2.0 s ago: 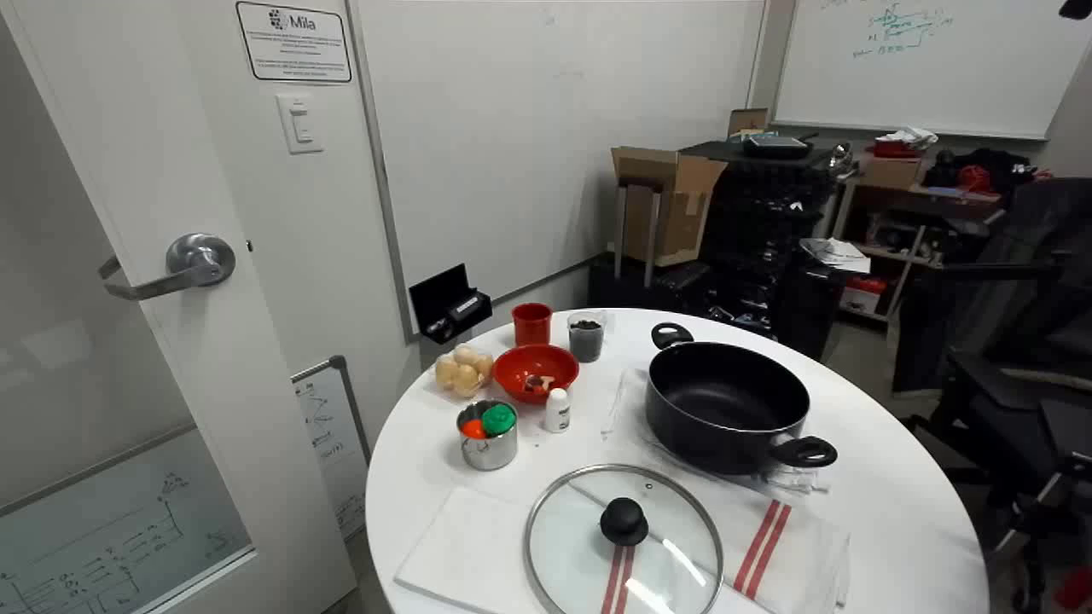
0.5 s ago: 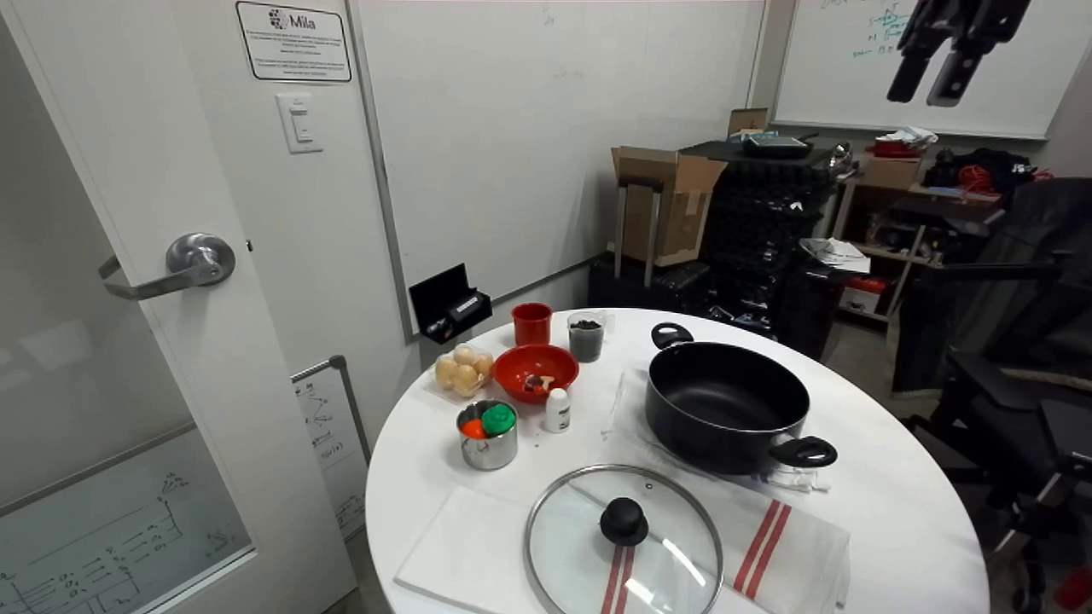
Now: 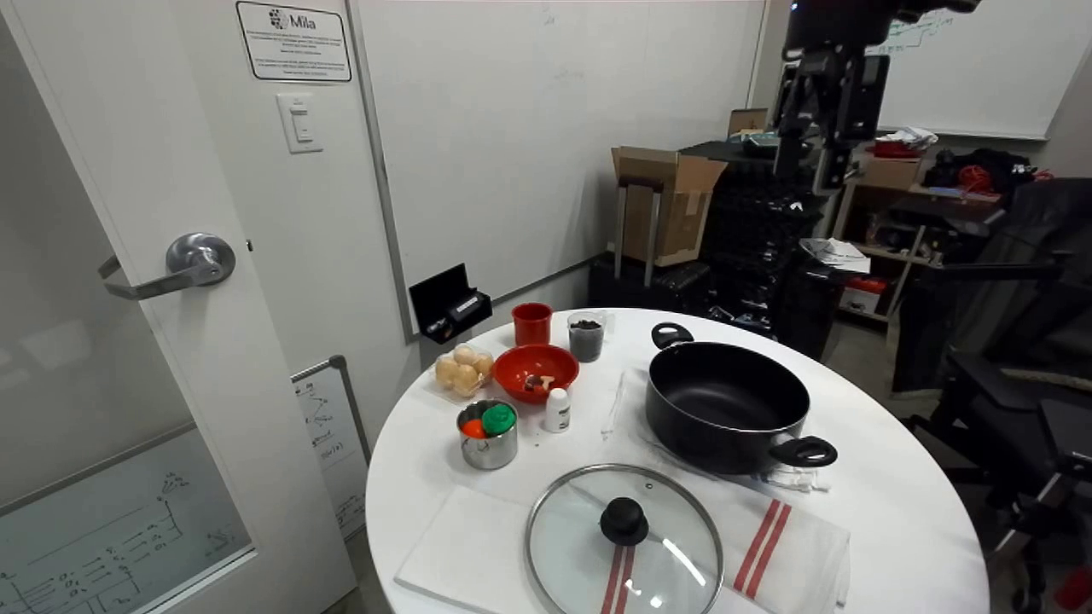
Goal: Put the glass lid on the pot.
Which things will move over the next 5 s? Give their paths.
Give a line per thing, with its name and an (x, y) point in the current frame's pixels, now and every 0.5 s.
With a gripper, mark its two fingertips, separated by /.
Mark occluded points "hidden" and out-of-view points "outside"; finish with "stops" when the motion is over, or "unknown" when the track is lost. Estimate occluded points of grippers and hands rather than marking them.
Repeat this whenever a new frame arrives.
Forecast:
gripper: (782, 177)/(818, 195) (721, 265)/(755, 294) (676, 356)/(706, 396) (645, 407)/(677, 452) (628, 458)/(666, 506) (622, 490)/(664, 539) (621, 495)/(664, 543) (610, 487)/(651, 536) (613, 489)/(653, 537) (613, 497)/(647, 539) (610, 497)/(630, 524)

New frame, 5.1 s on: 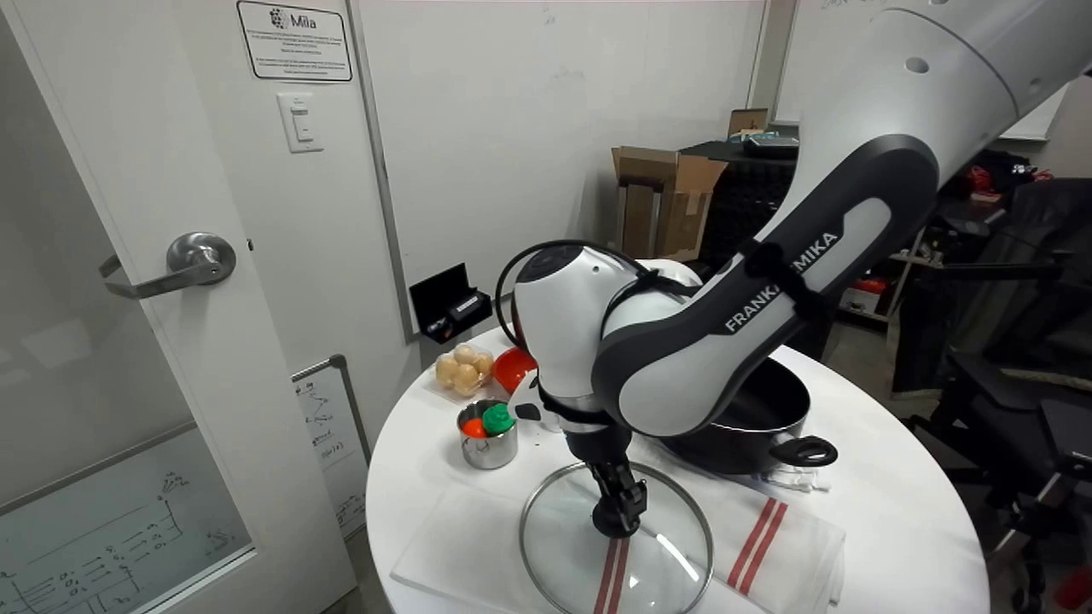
glass lid with black knob: (616, 539) (616, 533) (619, 496) (620, 450) (650, 394) (675, 386) (700, 379) (721, 373) (734, 373) stops
gripper: (610, 497)/(630, 523) (612, 490)/(631, 515) (615, 453)/(634, 477) (613, 407)/(634, 430) (645, 356)/(660, 376) (673, 338)/(681, 354) (700, 342)/(703, 355) (732, 345)/(731, 357) (751, 347)/(748, 358) stops

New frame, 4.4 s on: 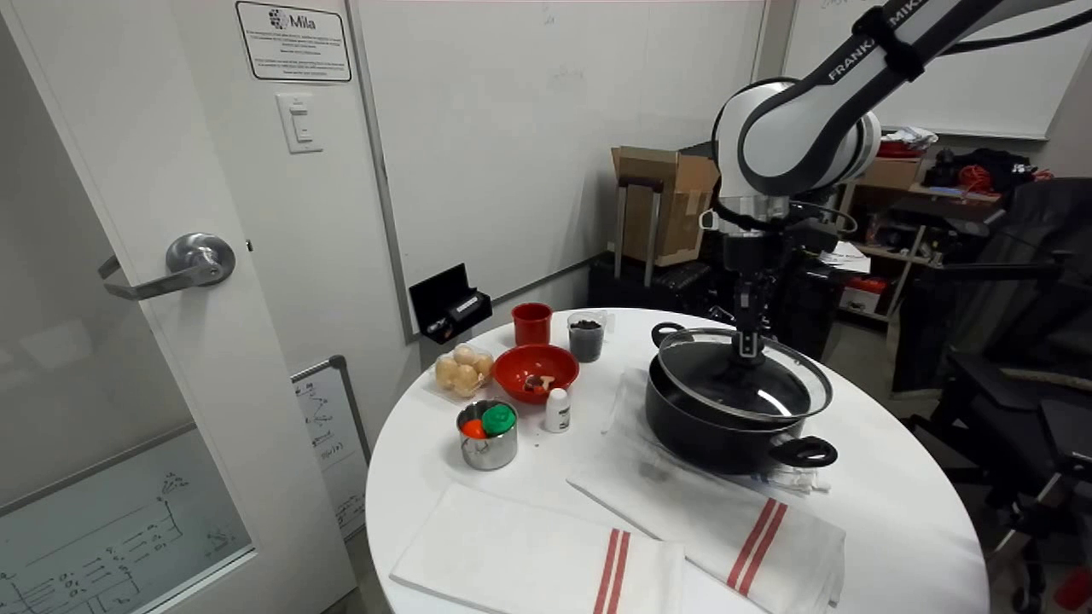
gripper: (754, 346)/(749, 356) (751, 350)/(746, 361) (744, 352)/(737, 363) (745, 352)/(737, 363) (742, 351)/(734, 362) (739, 351)/(731, 362) (738, 356)/(731, 368) (741, 357)/(733, 368) (741, 358)/(734, 369) (740, 344)/(726, 363) (738, 340)/(723, 360)

